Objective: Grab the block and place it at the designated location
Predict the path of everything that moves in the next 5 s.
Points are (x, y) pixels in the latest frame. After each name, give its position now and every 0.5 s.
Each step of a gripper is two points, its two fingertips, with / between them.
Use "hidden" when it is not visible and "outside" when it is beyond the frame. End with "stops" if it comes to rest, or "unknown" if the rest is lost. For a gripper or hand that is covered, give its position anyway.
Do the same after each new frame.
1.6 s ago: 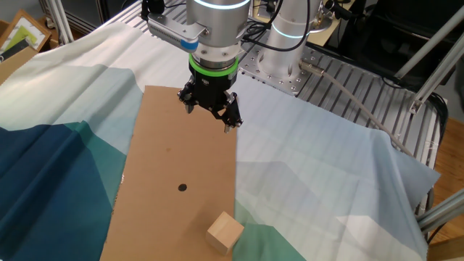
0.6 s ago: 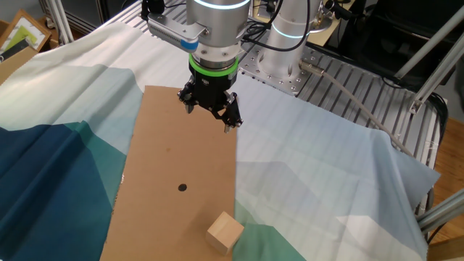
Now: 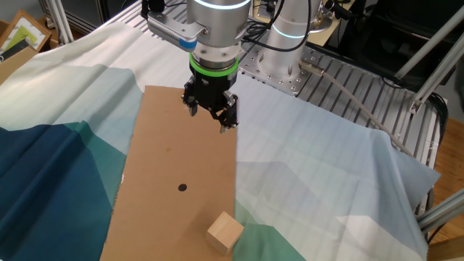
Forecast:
black two-finger gripper: (193, 115)/(222, 132) (198, 119)/(215, 129) (203, 123)/(209, 127) (204, 124)/(207, 126) (204, 124)/(207, 126) (204, 124)/(207, 126) (205, 125)/(208, 126) (210, 127)/(213, 129) (214, 141)/(217, 143) (214, 153)/(217, 156) (211, 162)/(214, 164)

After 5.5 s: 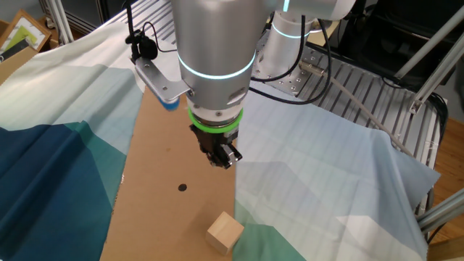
black two-finger gripper: (211, 164)/(214, 166) (212, 163)/(215, 165) (213, 164)/(216, 166) (215, 166)/(218, 167) (218, 171)/(221, 172) (226, 187)/(230, 188) (226, 187)/(230, 188) (227, 188)/(231, 190) (231, 195)/(234, 196) stops

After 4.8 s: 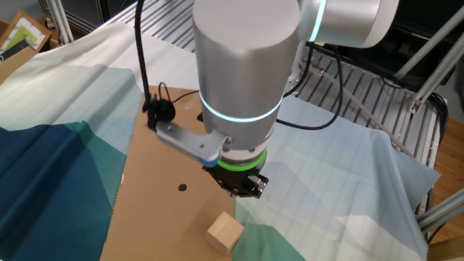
black two-finger gripper: (231, 196)/(234, 197) (231, 194)/(235, 195) (231, 194)/(235, 195) (241, 220)/(244, 222) (238, 218)/(242, 221) (238, 218)/(241, 220) (238, 218)/(241, 220) (239, 221)/(243, 223) (238, 223)/(242, 225) stops

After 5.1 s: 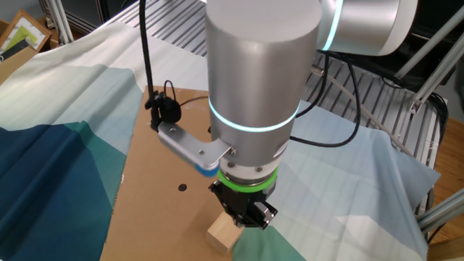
black two-finger gripper: (235, 225)/(239, 227) (229, 227)/(233, 230) (220, 232)/(224, 235) (216, 223)/(235, 236) (215, 222)/(239, 238) (214, 222)/(239, 239) (212, 223)/(243, 243) (218, 219)/(244, 237) stops

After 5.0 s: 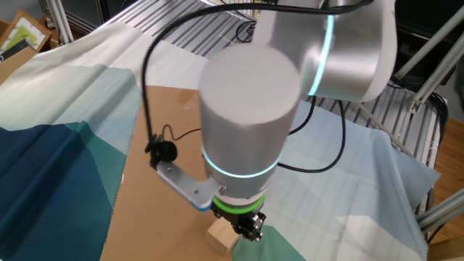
black two-finger gripper: (218, 218)/(244, 237) (220, 216)/(245, 236) (219, 219)/(245, 239) (214, 228)/(240, 246) (211, 229)/(236, 248) (208, 229)/(233, 248) (210, 230)/(236, 250) stops

